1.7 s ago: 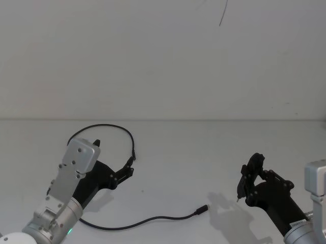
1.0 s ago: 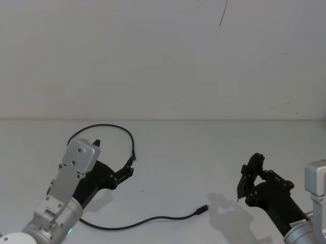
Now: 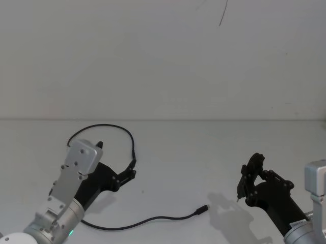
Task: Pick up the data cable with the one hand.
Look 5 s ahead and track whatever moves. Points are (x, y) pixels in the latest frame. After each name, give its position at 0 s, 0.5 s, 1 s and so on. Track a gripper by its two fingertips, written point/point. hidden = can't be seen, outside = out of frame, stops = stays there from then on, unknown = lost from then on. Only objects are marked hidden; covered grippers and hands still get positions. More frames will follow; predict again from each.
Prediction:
robot's left gripper: (103, 142)/(134, 161) (119, 158)/(147, 180) (131, 177)/(153, 204) (137, 189)/(151, 219) (142, 191)/(151, 222) (143, 193)/(150, 224) (145, 195)/(154, 225) (149, 197)/(157, 226) (148, 199)/(156, 229) (149, 204)/(155, 228) (150, 211)/(153, 221)

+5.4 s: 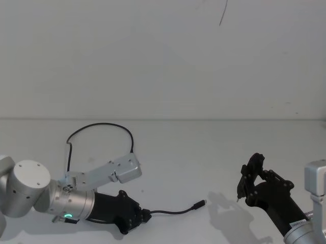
black data cable: (117, 178) (118, 177) (116, 171) (114, 169) stops
black test pen: (250, 175) (250, 165) (244, 150) (223, 155) (210, 158) (210, 156) (212, 154) (212, 153) (213, 152) (210, 153) (208, 154)
robot's left gripper: (150, 215)/(150, 217) (151, 213)/(151, 215) (146, 202)/(146, 205) (141, 197)/(142, 200) (140, 196)/(140, 198) stops
robot's right gripper: (246, 169)/(255, 166) (246, 158)/(255, 156) (240, 143)/(249, 141) (217, 149)/(227, 145) (202, 152)/(211, 148) (205, 150)/(215, 145) (207, 148)/(217, 144) (208, 146)/(217, 142) (208, 146)/(218, 142) (206, 148)/(215, 144) (204, 148)/(213, 144)

